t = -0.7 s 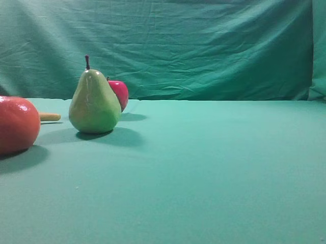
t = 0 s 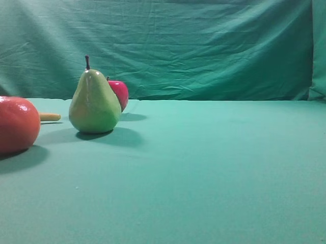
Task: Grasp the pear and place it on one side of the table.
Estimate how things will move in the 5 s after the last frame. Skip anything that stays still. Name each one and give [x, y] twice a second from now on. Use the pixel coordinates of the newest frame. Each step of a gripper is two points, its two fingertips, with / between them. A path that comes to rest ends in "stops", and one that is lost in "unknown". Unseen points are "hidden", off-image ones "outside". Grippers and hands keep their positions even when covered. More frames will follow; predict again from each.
green pear: [95, 103] [95, 103] [95, 103] [95, 103] [95, 103] [95, 103] [124, 94] [198, 72] [272, 50] [292, 63] [302, 82]
black robot gripper: outside outside outside outside outside outside [107, 59]/[160, 53] [180, 57]/[231, 49] [252, 55]/[301, 44] outside outside

